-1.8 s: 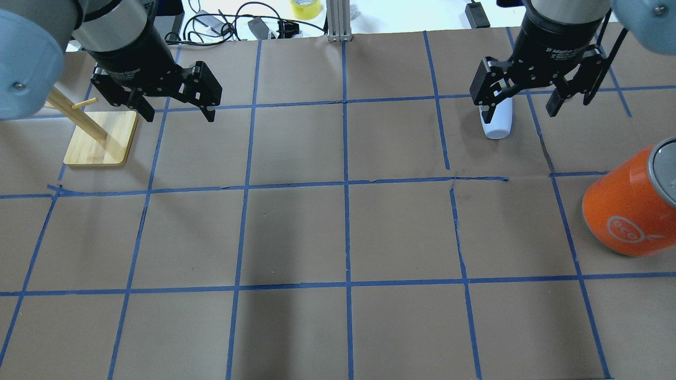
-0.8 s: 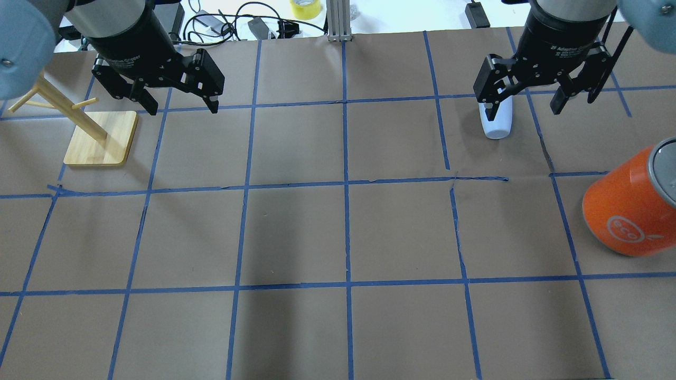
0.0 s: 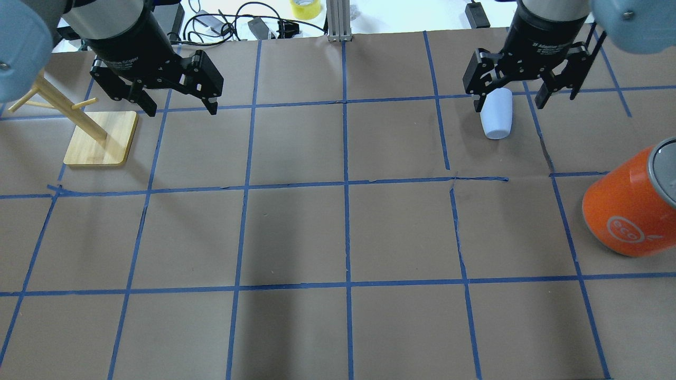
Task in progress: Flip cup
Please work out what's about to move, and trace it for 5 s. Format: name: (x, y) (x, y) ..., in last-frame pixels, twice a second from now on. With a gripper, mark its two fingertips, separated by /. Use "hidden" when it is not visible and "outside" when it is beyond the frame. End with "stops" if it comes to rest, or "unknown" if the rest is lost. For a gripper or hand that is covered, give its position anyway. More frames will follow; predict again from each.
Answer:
pale blue cup: (496, 113) (496, 113) (496, 113) (496, 113) (500, 115) (502, 116) (471, 110) (440, 104) (396, 103) (350, 112) (322, 126)
robot's right gripper: (480, 108)/(537, 105) (467, 88)/(514, 86) (497, 91)/(540, 91) (493, 104)/(531, 105) (485, 118)/(521, 119) (484, 116)/(519, 117) (492, 102)/(522, 101) (442, 104)/(468, 91) (387, 113)/(403, 89) (344, 125)/(353, 98) (319, 139)/(324, 111)

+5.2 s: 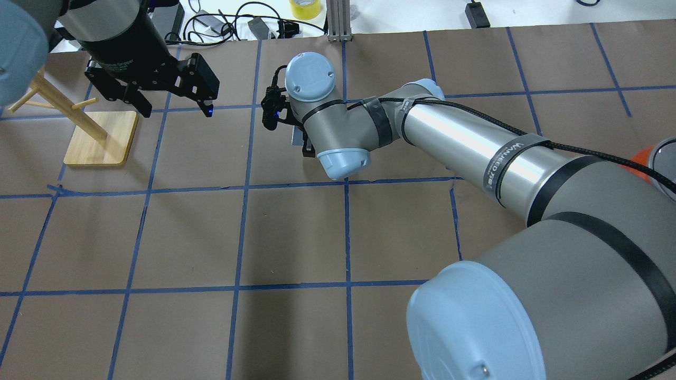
pale blue cup: (314, 134) (307, 143) (305, 149) (302, 148) (300, 147) (300, 147) (300, 147) (303, 148) (303, 147) (296, 143) (258, 132)
robot's left gripper: (153, 113)/(208, 112) (152, 114)/(208, 112) (150, 114)/(207, 112) (149, 113)/(205, 111) (145, 116)/(195, 112) (200, 120)/(237, 116) (254, 146)/(282, 137) (286, 151)/(305, 138) (300, 146)/(303, 143) (295, 120)/(297, 118) (255, 105)/(257, 104)
robot's right gripper: (312, 147)/(315, 119) (304, 161)/(306, 132) (303, 164)/(305, 136) (300, 160)/(304, 126) (319, 129)/(339, 99) (404, 99)/(441, 86) (458, 97)/(506, 89) (469, 106)/(521, 99) (463, 95)/(512, 89) (467, 89)/(518, 83) (475, 109)/(529, 103)

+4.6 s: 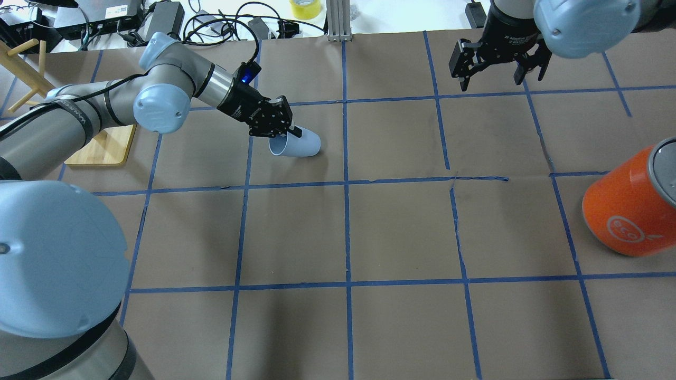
pale blue cup: (296, 142) (254, 131) (212, 120) (196, 116) (202, 119) stops
robot's left gripper: (294, 116)/(295, 115) (249, 105)/(251, 105) (204, 116)/(206, 117) (202, 125)/(205, 126) (184, 107)/(216, 116) (187, 81)/(228, 92) (180, 95)/(230, 104) (175, 102)/(227, 107) (179, 106)/(233, 103) (176, 120)/(230, 116) (175, 121)/(230, 117)
robot's right gripper: (468, 92)/(519, 86) (476, 110)/(530, 104) (473, 117)/(528, 112) (458, 120)/(512, 118) (458, 123)/(512, 122) (459, 125)/(513, 123) (462, 124)/(516, 123) (466, 125)/(520, 125) (471, 128)/(525, 127) (476, 128)/(531, 126) (479, 126)/(534, 125)

